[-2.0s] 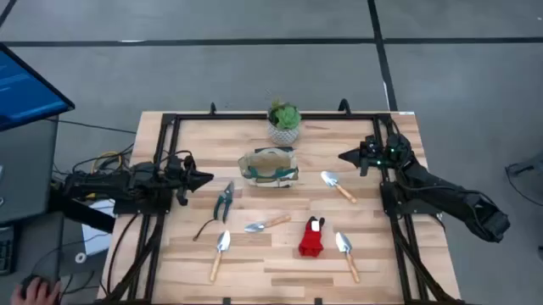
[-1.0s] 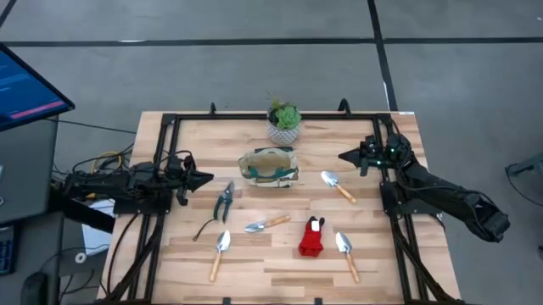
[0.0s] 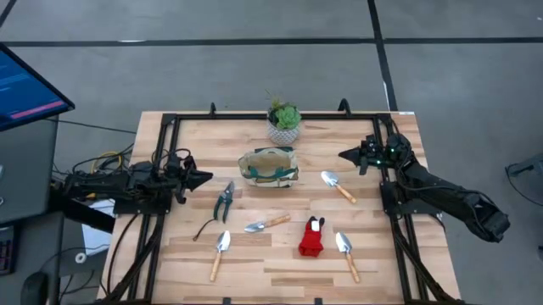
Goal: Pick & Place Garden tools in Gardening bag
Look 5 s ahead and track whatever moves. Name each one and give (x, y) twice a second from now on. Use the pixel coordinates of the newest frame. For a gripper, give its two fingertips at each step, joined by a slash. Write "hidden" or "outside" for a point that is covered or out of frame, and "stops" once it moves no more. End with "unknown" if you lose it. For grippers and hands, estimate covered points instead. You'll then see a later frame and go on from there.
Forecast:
red gardening gloves: (311, 237) (311, 237) (311, 237) (311, 237) (311, 237) (311, 237) (311, 237) (312, 235) (293, 182) (274, 156) (264, 162)
robot's left gripper: (211, 176)/(211, 176) (204, 166)/(204, 166) (204, 165)/(204, 165) (204, 169)/(204, 169) (204, 168)/(204, 169) (206, 166)/(203, 171) (210, 169)/(207, 175) (210, 170)/(208, 176) (209, 176)/(209, 176) stops
robot's right gripper: (338, 153)/(338, 153) (337, 154)/(337, 154) (342, 142)/(342, 142) (339, 162)/(338, 160) (348, 206)/(352, 204) (322, 233)/(336, 227) (306, 233)/(321, 228) (309, 234)/(312, 233) (286, 175)/(287, 174) (263, 142)/(263, 139) (258, 158)/(258, 155)

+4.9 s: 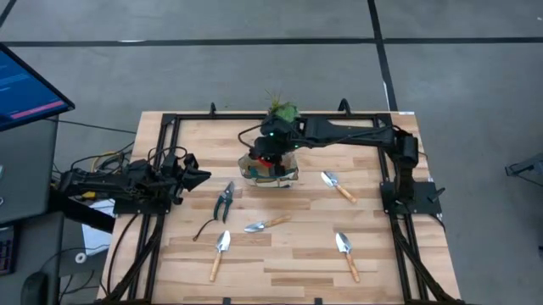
robot's right gripper: (258, 157)/(258, 154) (259, 158)/(258, 147) (266, 169)/(263, 154) (297, 176)/(301, 162) (329, 180)/(337, 168) (344, 192)/(355, 184) (342, 197)/(352, 189) (344, 201)/(354, 193) (349, 203)/(351, 201) (350, 197)/(352, 195) (354, 199)/(353, 196)

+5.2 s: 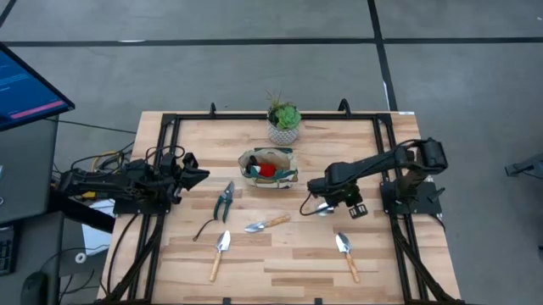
wooden-handled trowel: (335, 202) (334, 202) (334, 202) (334, 202) (334, 202) (337, 196) (340, 188) (332, 173) (307, 144) (283, 116) (277, 126)
robot's right gripper: (355, 200)/(354, 197) (353, 196)/(350, 189) (338, 197)/(348, 187) (338, 192)/(353, 195) (343, 193)/(356, 201) (340, 196)/(352, 203) (345, 195)/(348, 196) (337, 166)/(339, 168) (313, 101)/(316, 101) (280, 99)/(284, 99) (277, 109)/(280, 109)

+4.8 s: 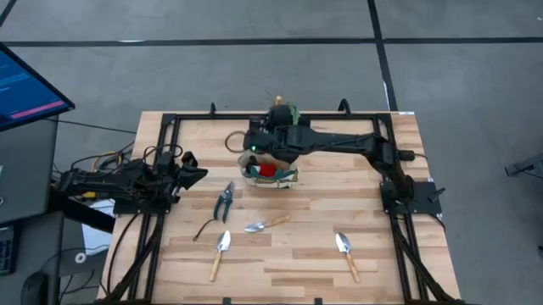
wooden-handled trowel: (278, 124) (276, 130) (275, 133) (293, 171) (306, 202) (309, 220) (310, 228) (310, 231) stops
robot's right gripper: (276, 107)/(279, 108) (275, 110)/(279, 110) (275, 114)/(279, 114) (295, 143)/(299, 142) (310, 195)/(314, 196) (311, 214)/(314, 215) (312, 222)/(316, 222) (311, 222)/(317, 223) (308, 219)/(317, 219) (302, 213)/(311, 212) (300, 212)/(307, 207)

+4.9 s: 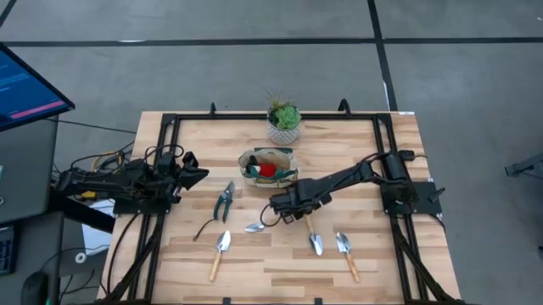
wooden-handled trowel: (312, 232) (312, 232) (312, 232) (312, 232) (312, 232) (312, 232) (313, 225) (312, 205) (303, 150) (287, 124) (277, 134)
robot's right gripper: (301, 212)/(308, 208) (301, 214)/(308, 209) (303, 209)/(313, 201) (309, 210)/(318, 205) (303, 216)/(313, 210) (301, 217)/(310, 212) (305, 217)/(307, 216) (304, 192)/(307, 191) (295, 124)/(299, 125) (286, 97)/(290, 98) (278, 109)/(281, 109)

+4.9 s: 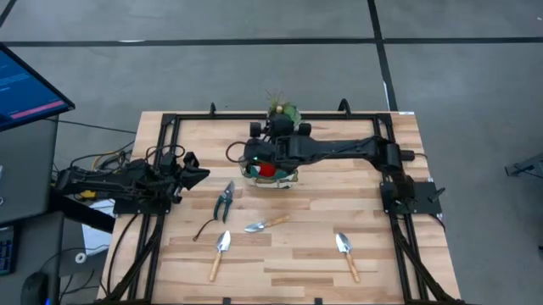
wooden-handled trowel: (277, 134) (273, 137) (269, 140) (265, 142) (262, 141) (259, 145) (258, 152) stops
robot's right gripper: (278, 108)/(282, 109) (272, 118)/(276, 118) (264, 118)/(268, 118) (261, 121)/(265, 121) (259, 116)/(263, 116) (254, 125)/(258, 125) (253, 128)/(257, 128) (256, 134)/(260, 134) (252, 134)/(255, 133) (245, 124)/(248, 123) (250, 130)/(253, 130)

